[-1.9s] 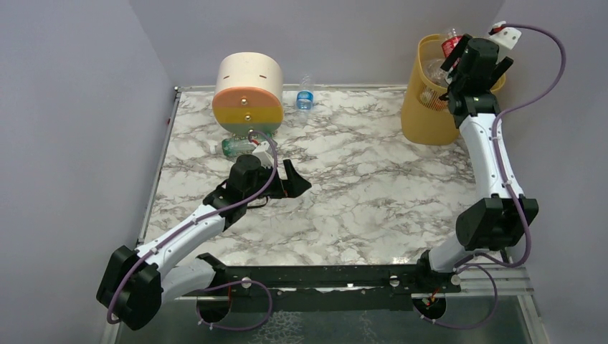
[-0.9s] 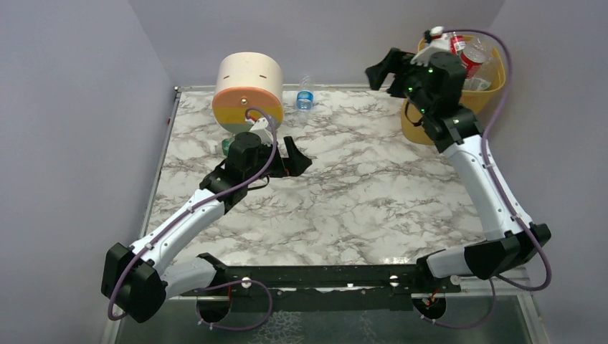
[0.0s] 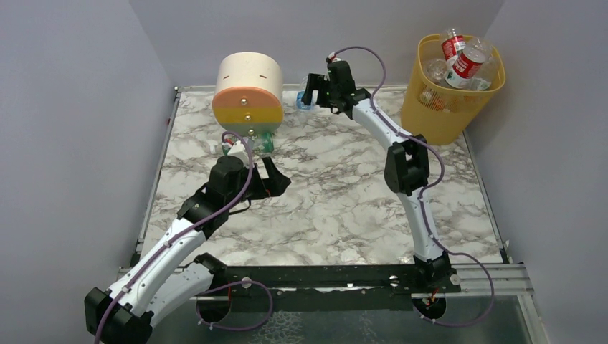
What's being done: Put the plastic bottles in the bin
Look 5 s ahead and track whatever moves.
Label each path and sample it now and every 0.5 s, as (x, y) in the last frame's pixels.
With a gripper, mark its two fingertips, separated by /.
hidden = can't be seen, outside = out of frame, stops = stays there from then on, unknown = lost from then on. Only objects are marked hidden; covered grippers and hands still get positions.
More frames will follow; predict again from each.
clear plastic bottle with blue label: (305, 99) (305, 99) (304, 98) (304, 98) (309, 105) (319, 126) (322, 148) (322, 165) stops
robot's right gripper: (302, 99)/(323, 101) (298, 102)/(317, 107) (294, 108)/(312, 114) (293, 104)/(307, 111) (298, 112)/(308, 116) (316, 143)/(327, 145) (317, 172)/(328, 172) (318, 178)/(331, 178) (318, 178)/(331, 179) (317, 182)/(334, 182) (309, 154)/(329, 150)

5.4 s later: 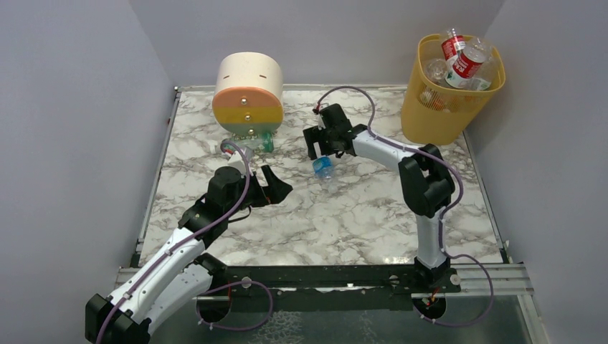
clear plastic bottle with blue label: (323, 166) (317, 166) (316, 168) (320, 156) (372, 91) (435, 71) (489, 59) (517, 56) (518, 60) (513, 65) (507, 68)
robot's left gripper: (270, 189)/(291, 187) (269, 191)/(291, 189) (269, 192)/(291, 190) (269, 192)/(290, 190) (270, 191)/(292, 189) (277, 188)/(298, 187) (288, 180)/(308, 181) (290, 176)/(310, 178) stops
robot's right gripper: (309, 154)/(330, 147) (303, 143)/(324, 135) (304, 149)/(321, 144) (307, 138)/(320, 135) (380, 43)/(397, 45) (468, 31)/(486, 43) (556, 17)/(574, 37) (577, 16)/(596, 32) (557, 22)/(574, 35) (545, 25)/(562, 37) (529, 33)/(546, 44)

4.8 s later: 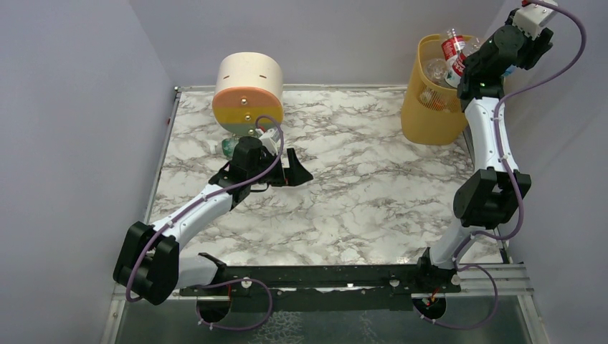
clear plastic bottle with green label: (245, 145) (245, 145) (245, 145) (245, 145) (245, 145) (245, 145) (245, 145) (245, 145) (245, 145) (247, 146) (257, 154)
robot's left gripper: (294, 175)/(312, 176) (294, 175)/(313, 176) (294, 177)/(312, 177) (293, 176)/(312, 176) (290, 178)/(309, 177) (262, 160)/(285, 154) (226, 157)/(250, 145) (202, 159)/(224, 144) (186, 157)/(204, 140) (191, 156)/(208, 140) (210, 167)/(228, 154)
robot's right gripper: (535, 30)/(552, 41) (519, 37)/(536, 47) (507, 38)/(532, 53) (516, 20)/(543, 39) (466, 23)/(496, 38) (343, 94)/(367, 93) (335, 137)/(355, 134) (331, 156)/(349, 153) (329, 158)/(347, 154) (328, 161)/(346, 156) (330, 168)/(348, 164)

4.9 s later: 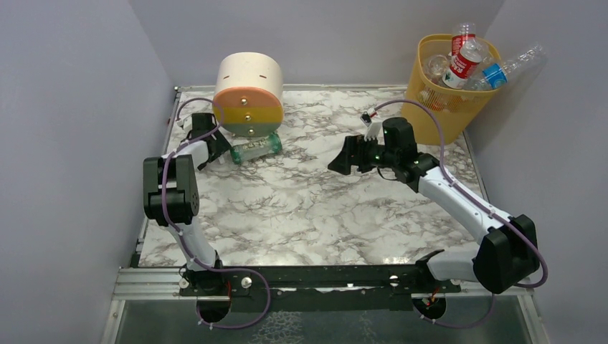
clear plastic bottle with green label: (254, 149) (273, 177) (292, 209) (299, 226) (285, 218) (281, 213) (284, 211) (286, 209) (288, 207) (289, 204) (302, 188)
robot's left gripper: (205, 162)/(223, 149) (236, 177)/(256, 167) (247, 189)/(269, 179) (253, 203)/(274, 194) (255, 210)/(275, 201) (255, 216)/(274, 206) (254, 217)/(274, 207) (254, 217)/(274, 208) (254, 211)/(274, 203) (253, 207)/(274, 199) (254, 195)/(275, 187)
robot's right gripper: (329, 166)/(347, 162) (331, 174)/(347, 170) (312, 229)/(324, 228) (298, 230)/(311, 231) (279, 211)/(294, 213) (279, 209)/(295, 212) (272, 199)/(289, 202) (270, 195)/(288, 196) (271, 190)/(288, 187) (274, 189)/(288, 185) (291, 176)/(306, 172)

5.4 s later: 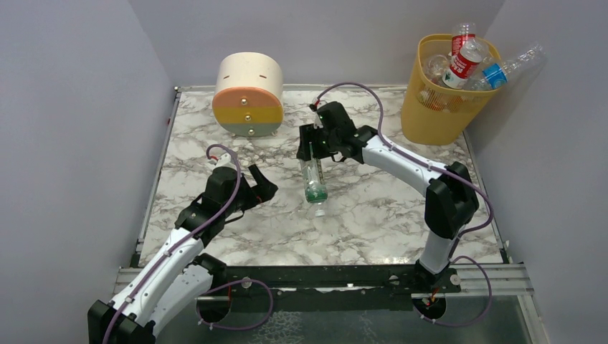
clear plastic bottle with green label: (313, 175) (316, 169) (337, 138) (400, 71) (407, 65) (406, 63) (403, 61) (401, 64) (401, 64) (405, 55) (413, 35)
robot's left gripper: (254, 196)/(276, 187) (256, 195)/(278, 187) (258, 194)/(280, 186) (261, 194)/(283, 186) (262, 195)/(283, 187) (263, 195)/(285, 187) (264, 195)/(286, 187) (264, 194)/(285, 187) (264, 196)/(285, 188) (267, 195)/(287, 187) (270, 197)/(291, 189)
robot's right gripper: (298, 155)/(314, 152) (302, 148)/(318, 144) (328, 112)/(345, 110) (407, 36)/(428, 40) (416, 29)/(437, 33) (417, 26)/(438, 31) (415, 25)/(435, 29) (412, 28)/(432, 33) (412, 29)/(432, 34) (411, 31)/(431, 35) (430, 7)/(450, 16)

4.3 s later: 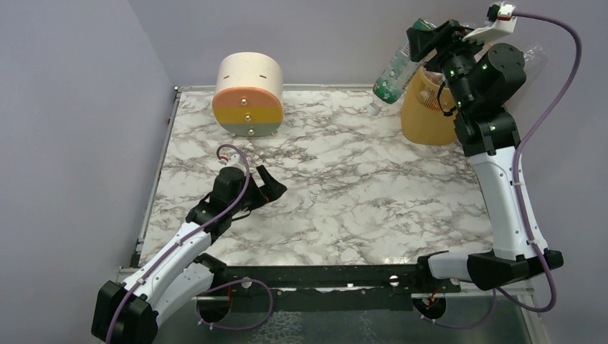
clear plastic bottle with green label: (401, 65) (409, 44) (441, 21) (508, 3) (529, 8) (517, 21) (509, 33) (504, 38) stops
robot's left gripper: (266, 196)/(286, 188) (269, 196)/(289, 188) (274, 192)/(295, 185) (282, 193)/(303, 187) (287, 189)/(307, 184) (288, 188)/(307, 183) (288, 189)/(308, 184) (288, 188)/(308, 183) (286, 184)/(306, 179) (275, 169)/(297, 167) (265, 162)/(289, 161)
robot's right gripper: (412, 29)/(432, 34) (414, 20)/(434, 26) outside outside outside outside/(572, 6) outside/(572, 10) outside/(562, 8) outside (457, 35)/(482, 48) (416, 102)/(436, 111)

